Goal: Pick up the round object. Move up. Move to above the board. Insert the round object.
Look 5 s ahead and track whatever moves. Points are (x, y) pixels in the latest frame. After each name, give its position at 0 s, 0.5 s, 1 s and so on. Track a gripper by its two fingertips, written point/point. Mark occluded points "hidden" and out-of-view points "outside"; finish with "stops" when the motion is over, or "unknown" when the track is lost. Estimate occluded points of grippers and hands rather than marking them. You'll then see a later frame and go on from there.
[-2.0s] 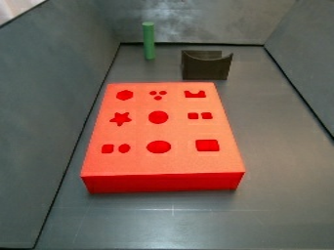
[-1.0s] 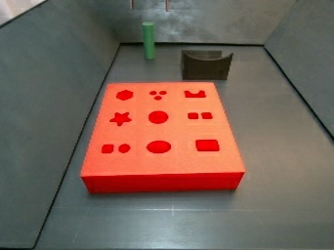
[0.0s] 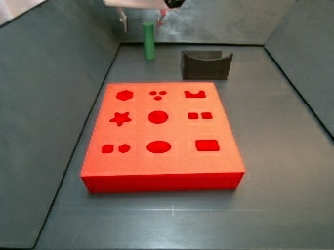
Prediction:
green cylinder: (149, 41) (142, 40) (141, 39) (142, 35) (141, 25) (139, 15) hidden hidden hidden hidden hidden
gripper: (157, 34)/(130, 32) (149, 35)/(137, 35) (148, 34)/(136, 33) (149, 32)/(137, 32) (149, 18)/(136, 18) outside outside outside outside outside outside

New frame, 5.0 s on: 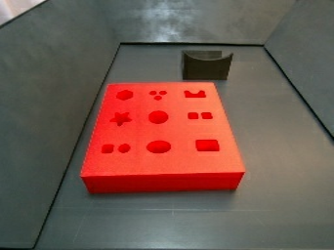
green cylinder: hidden (152, 1) (169, 12) (171, 39) (169, 69) (158, 84) (158, 91) (157, 92) (158, 93) (151, 106) (143, 118)
red board with shaped holes: (162, 135) (162, 135) (162, 135) (162, 135) (162, 135) (162, 135) (162, 135) (162, 135) (162, 135) (155, 139) (147, 144)
gripper: outside outside outside (195, 33)/(169, 32) (184, 65)/(160, 66) (172, 75)/(148, 75) (171, 83)/(148, 83) (170, 84)/(147, 84) (171, 85)/(148, 85) (170, 98)/(149, 98) (154, 116)/(132, 117)

